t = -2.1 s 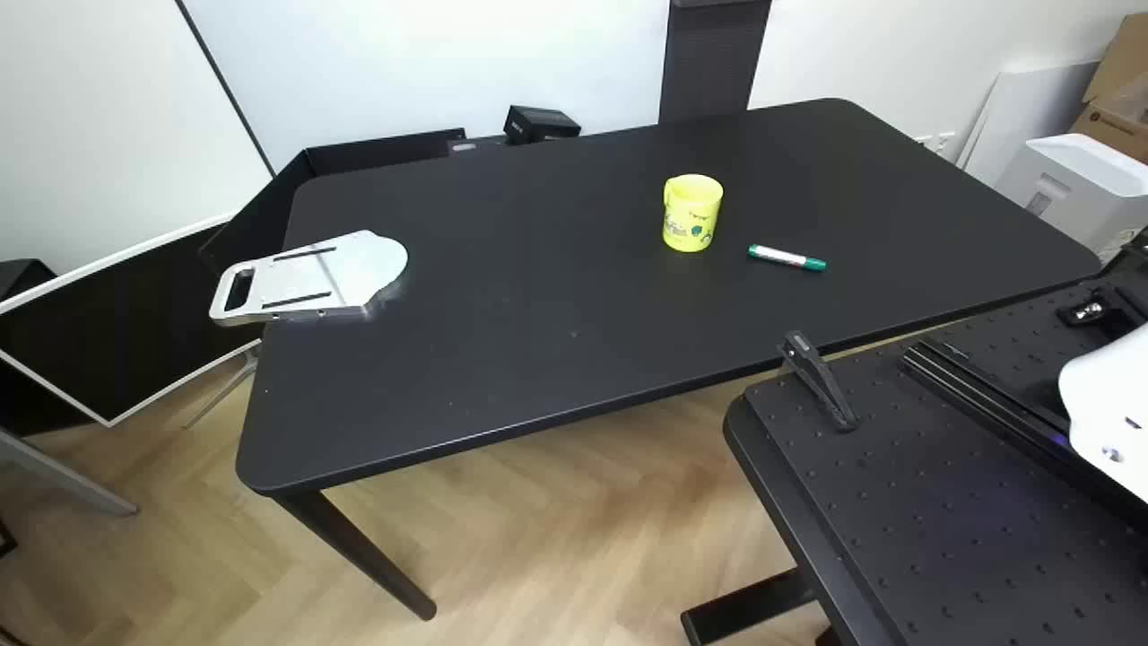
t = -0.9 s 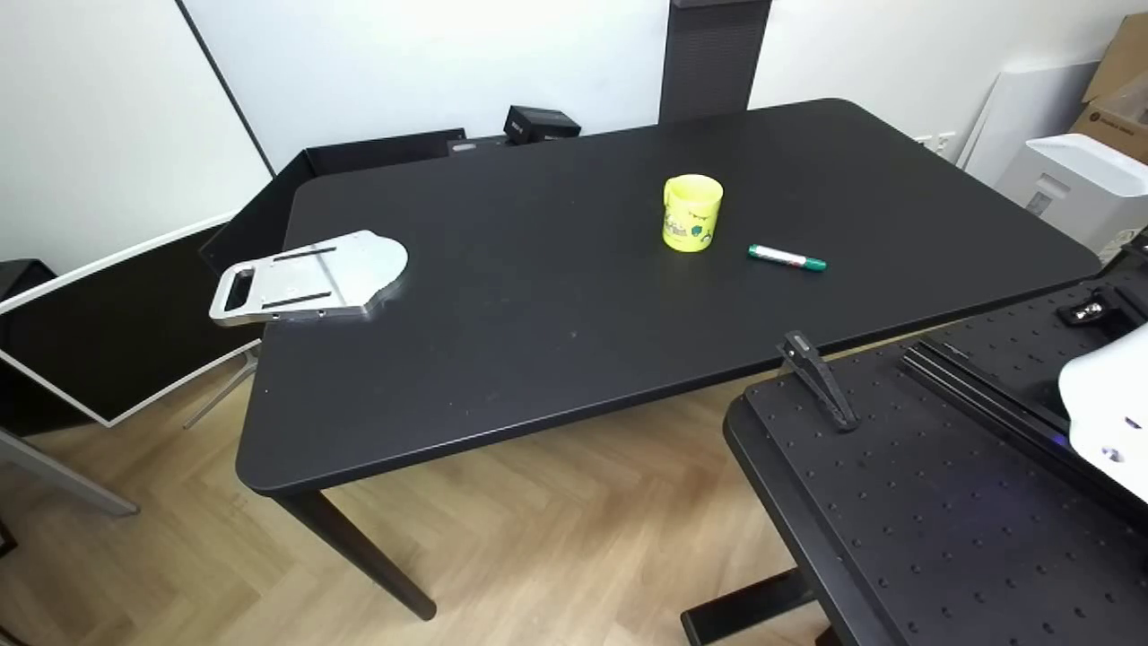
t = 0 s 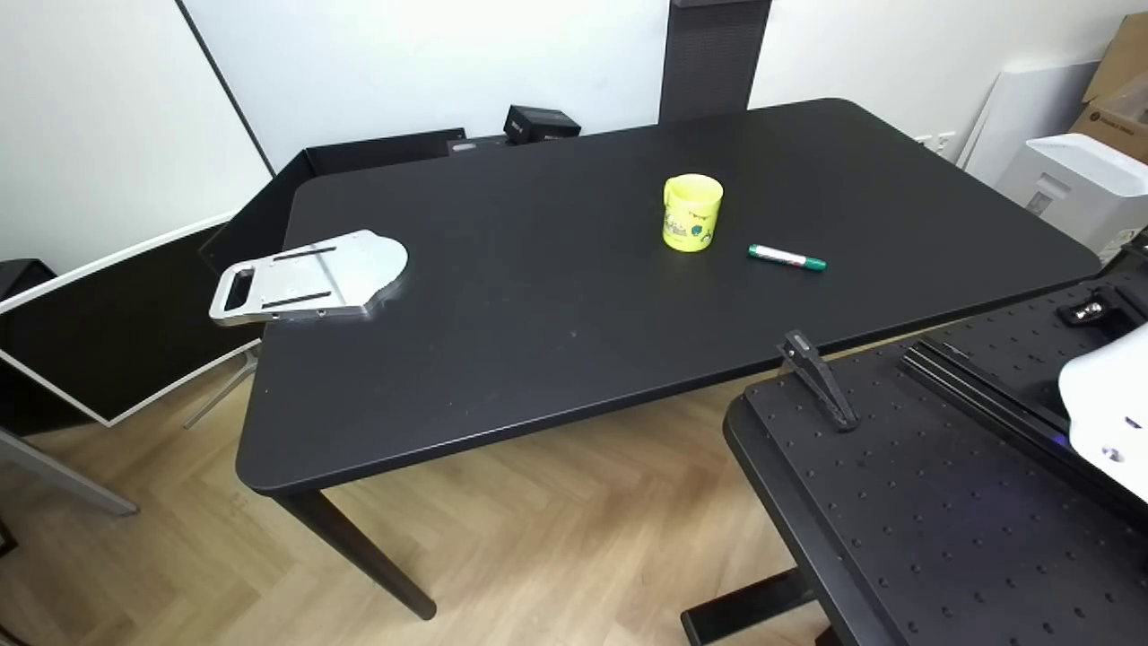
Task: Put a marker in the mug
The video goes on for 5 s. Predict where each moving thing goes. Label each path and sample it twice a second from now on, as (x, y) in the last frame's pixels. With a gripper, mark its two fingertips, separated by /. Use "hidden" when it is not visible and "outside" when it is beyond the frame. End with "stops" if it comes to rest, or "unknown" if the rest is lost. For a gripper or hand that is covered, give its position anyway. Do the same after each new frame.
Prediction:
gripper: outside outside outside outside (810, 36)/(802, 51) (803, 100)/(802, 124) (787, 129)/(784, 158) (796, 140)/(793, 168) (792, 143)/(789, 172) (784, 167)/(781, 198) (790, 203)/(787, 236)

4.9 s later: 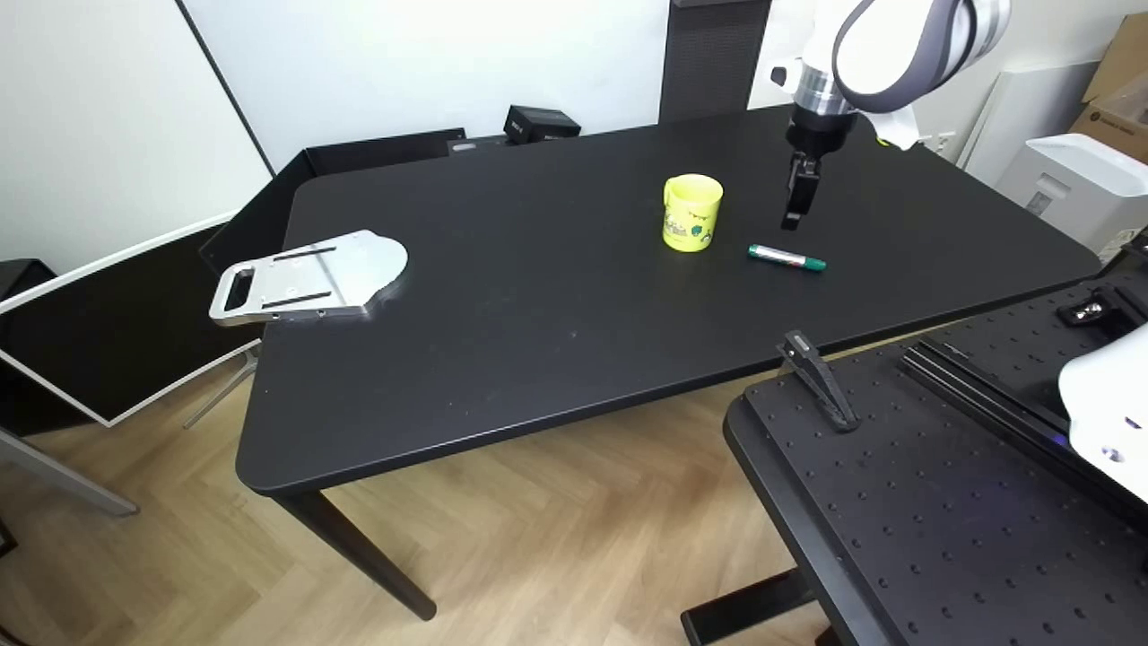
green and white marker: (787, 258) (787, 258) (789, 257) (800, 249) (805, 237) (774, 201) (744, 164) (715, 137) (696, 147) (676, 157) (662, 173)
gripper: (788, 194)/(786, 226) (791, 224)/(788, 257) (780, 247)/(777, 272) (781, 251)/(779, 260) (803, 236)/(800, 246) (803, 187)/(800, 197) (761, 158)/(756, 167) (710, 131)/(702, 139) (692, 141)/(683, 147) (676, 151)/(666, 157) (657, 168)/(647, 174)

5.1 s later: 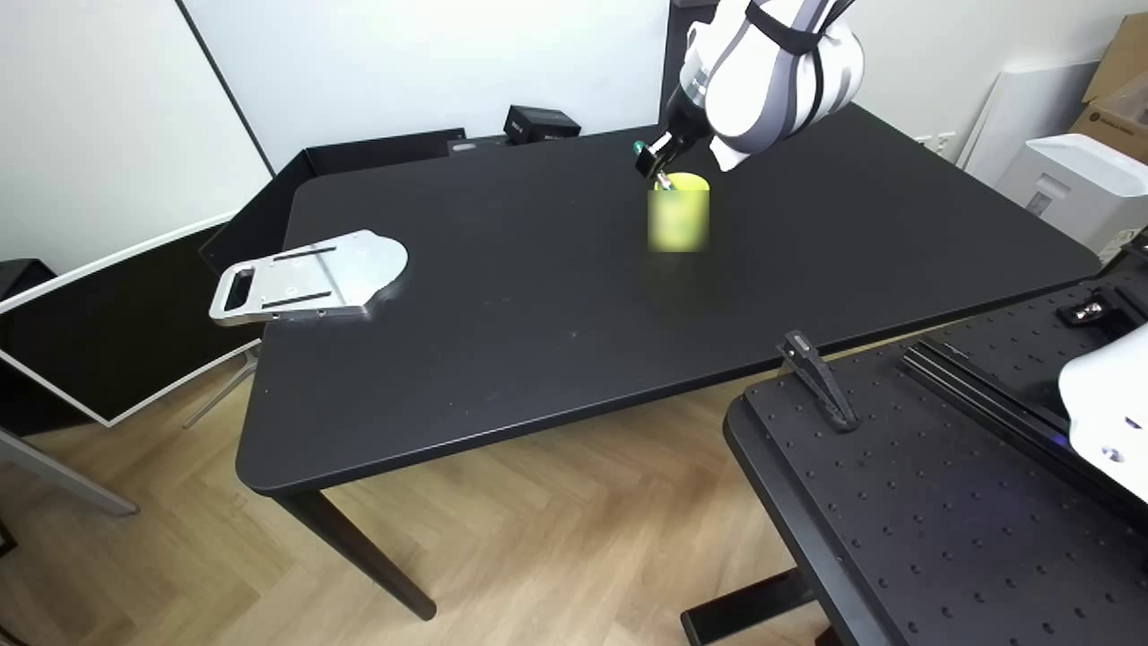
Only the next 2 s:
green and white marker: (660, 176) (668, 179) (674, 205) stops
gripper: (656, 169)/(647, 175) (664, 169)/(645, 182) (685, 153)/(652, 175) (705, 130)/(670, 150) (739, 119)/(700, 135)

